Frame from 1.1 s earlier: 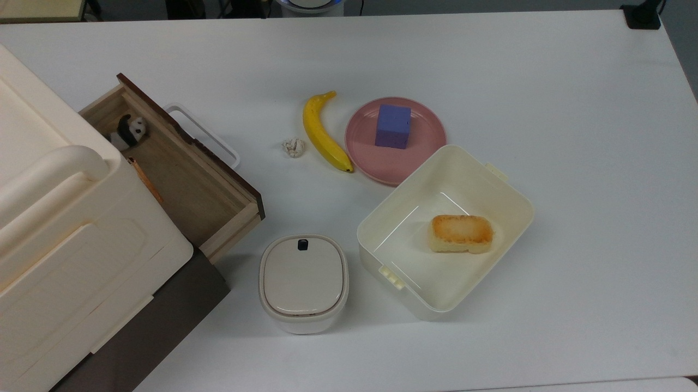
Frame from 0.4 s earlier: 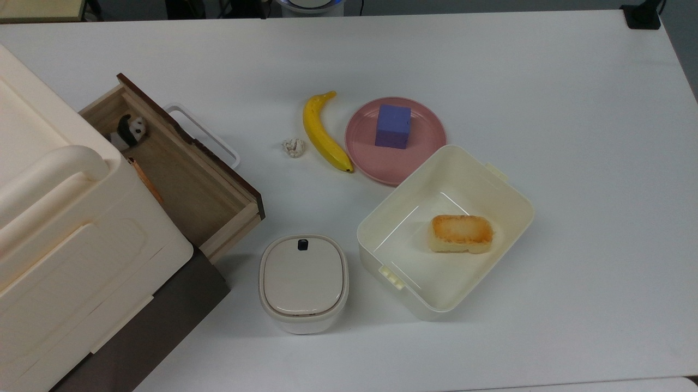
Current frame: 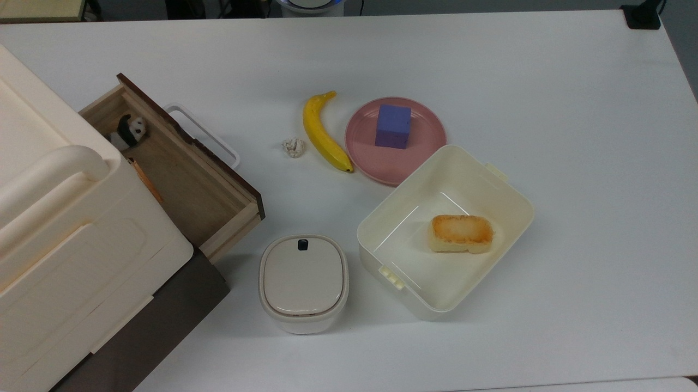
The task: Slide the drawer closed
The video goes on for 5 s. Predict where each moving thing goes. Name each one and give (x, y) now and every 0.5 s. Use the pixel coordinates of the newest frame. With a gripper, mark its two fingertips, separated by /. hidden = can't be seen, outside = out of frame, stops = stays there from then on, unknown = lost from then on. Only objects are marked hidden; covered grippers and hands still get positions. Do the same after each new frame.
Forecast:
wooden drawer with white handle: (156, 174) (156, 174) (156, 174) (156, 174) (156, 174) (153, 176) (133, 190) (107, 209) (93, 220) stops
gripper: (200, 14)/(257, 16) (200, 7)/(252, 12) (213, 6)/(252, 11) (249, 26)/(250, 26) (253, 73)/(254, 73) (238, 127)/(238, 128) (208, 164)/(208, 164) (160, 171)/(161, 171) (140, 171)/(140, 171) (157, 145)/(157, 146) (185, 33)/(185, 33)

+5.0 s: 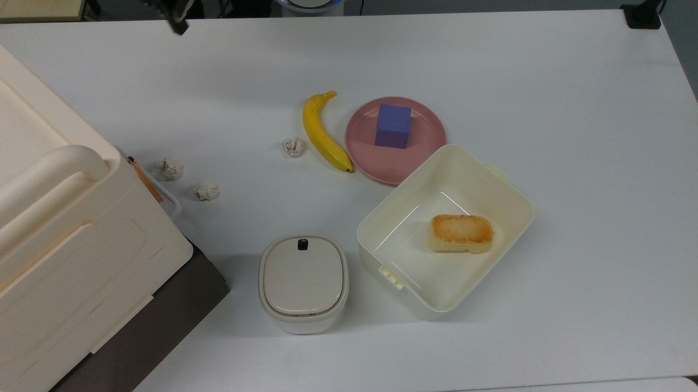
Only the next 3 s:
gripper: (181, 38)/(181, 38) (244, 25)/(244, 25) (238, 23)/(255, 24) (201, 5)/(258, 8) outside stops

